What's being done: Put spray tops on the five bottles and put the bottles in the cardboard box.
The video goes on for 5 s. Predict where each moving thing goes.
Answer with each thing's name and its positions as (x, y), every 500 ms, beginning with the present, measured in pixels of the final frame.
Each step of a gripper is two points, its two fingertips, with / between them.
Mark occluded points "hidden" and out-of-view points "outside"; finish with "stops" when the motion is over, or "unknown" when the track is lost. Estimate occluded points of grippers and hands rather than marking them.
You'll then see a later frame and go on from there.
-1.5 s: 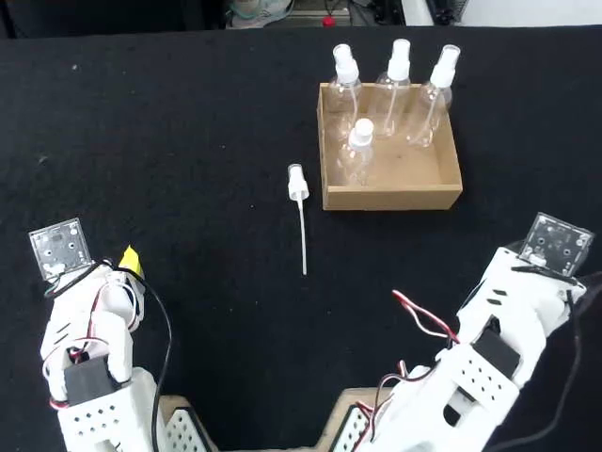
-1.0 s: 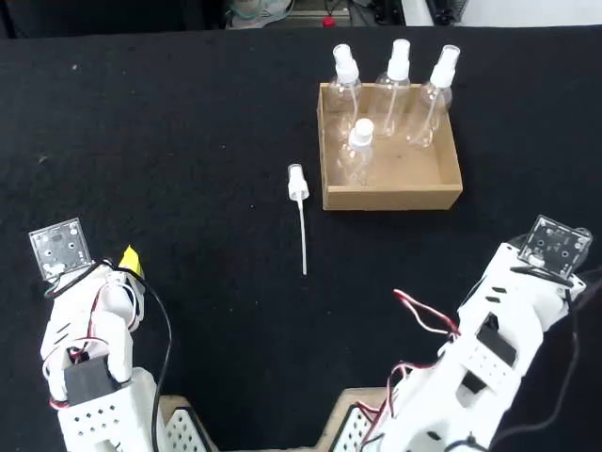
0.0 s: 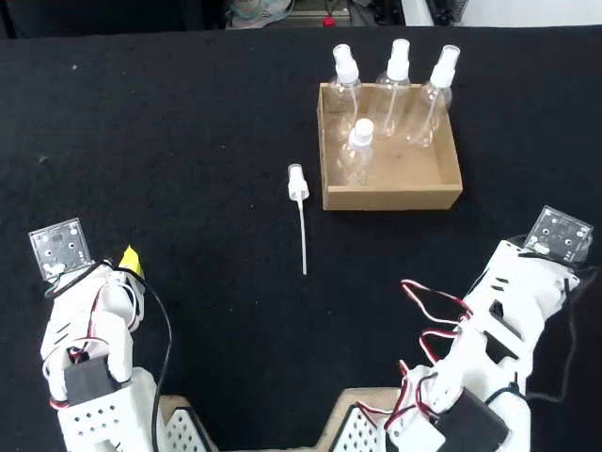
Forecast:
clear plastic bottle: (559, 252) hidden hidden hidden hidden (508, 256) (496, 260) (495, 261) (493, 262) (486, 261) (477, 261)
white spray top with tube: (300, 213) (300, 213) (300, 213) (300, 213) (300, 213) (300, 213) (300, 213) (300, 213) (286, 213) (252, 227) (215, 245)
left gripper: (83, 256)/(130, 246) (83, 256)/(130, 246) (83, 256)/(130, 246) (97, 242)/(143, 234) (120, 218)/(165, 214) (175, 191)/(219, 194) (253, 213)/(293, 226) (277, 214)/(313, 228) (280, 210)/(293, 215) (238, 224)/(255, 233) (186, 242)/(215, 260)
right gripper: (529, 235)/(598, 270) (531, 230)/(588, 262) (533, 224)/(577, 254) (524, 224)/(568, 250) (507, 227)/(560, 250) (486, 236)/(536, 255) (474, 244)/(519, 260) (472, 246)/(517, 261) (471, 247)/(517, 261) (464, 246)/(509, 258) (455, 245)/(499, 255)

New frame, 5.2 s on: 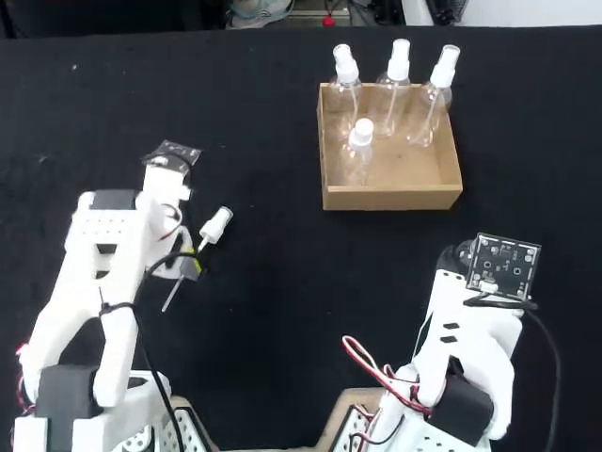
clear plastic bottle: (473, 261) (473, 261) (473, 261) (473, 261) (462, 247) (359, 235) (317, 240) (309, 241) stops
white spray top with tube: (200, 252) (200, 252) (200, 252) (200, 252) (195, 228) (133, 202) (174, 139) (219, 140) (265, 156) (302, 175) (309, 201)
left gripper: (165, 250)/(199, 271) (181, 240)/(214, 261) (197, 230)/(229, 250) (204, 228)/(236, 247) (200, 204)/(214, 213) (128, 167)/(150, 169) (152, 106)/(189, 107) (197, 106)/(234, 110) (246, 122)/(281, 129) (288, 140)/(322, 153) (297, 174)/(336, 192)
right gripper: (451, 245)/(496, 254) (451, 245)/(496, 254) (451, 245)/(496, 254) (451, 245)/(496, 254) (434, 233)/(487, 239) (328, 232)/(384, 209) (288, 240)/(333, 211) (279, 242)/(323, 211) stops

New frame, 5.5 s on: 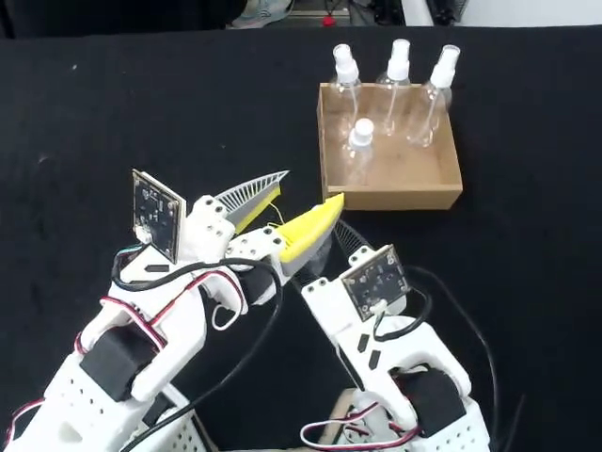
clear plastic bottle: (309, 245) (362, 225) (407, 182) (423, 154) (421, 147) (416, 149) (416, 153) (417, 157) (417, 160) stops
white spray top with tube: hidden (373, 214) (419, 169) (431, 139) (426, 132) hidden hidden hidden hidden hidden hidden
left gripper: (289, 170)/(343, 193) (181, 183)/(238, 186) (131, 214)/(183, 210) (135, 226)/(183, 221) (137, 229)/(185, 224) stops
right gripper: (279, 243)/(323, 212) (334, 223)/(394, 199) (379, 172)/(447, 161) (398, 134)/(458, 130) (398, 128)/(449, 125) (393, 134)/(440, 131) (394, 139)/(441, 138) (394, 145)/(441, 145) (395, 148)/(448, 149) (395, 149)/(459, 151) (396, 150)/(471, 153)

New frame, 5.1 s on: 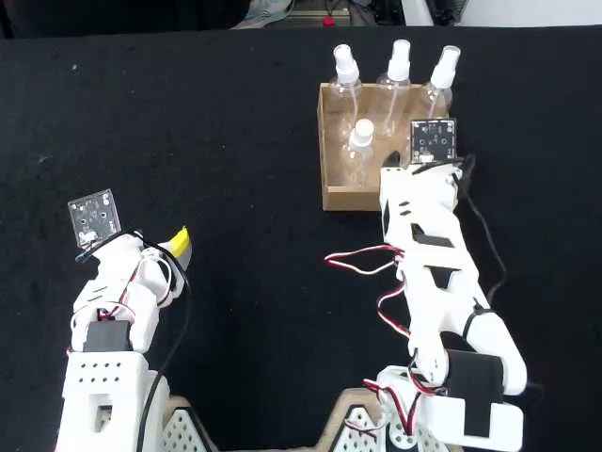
left gripper: (137, 230)/(185, 226) (137, 230)/(185, 226) (137, 230)/(185, 226) (137, 230)/(185, 226) (136, 258)/(171, 256) (135, 286)/(157, 286) (132, 309)/(143, 311) (119, 314)/(128, 315) (112, 317)/(119, 317) stops
right gripper: (396, 151)/(473, 153) (398, 151)/(475, 154) (406, 148)/(486, 154) (406, 161)/(487, 168) (404, 205)/(460, 210) (402, 250)/(433, 252) (400, 285)/(411, 285) stops

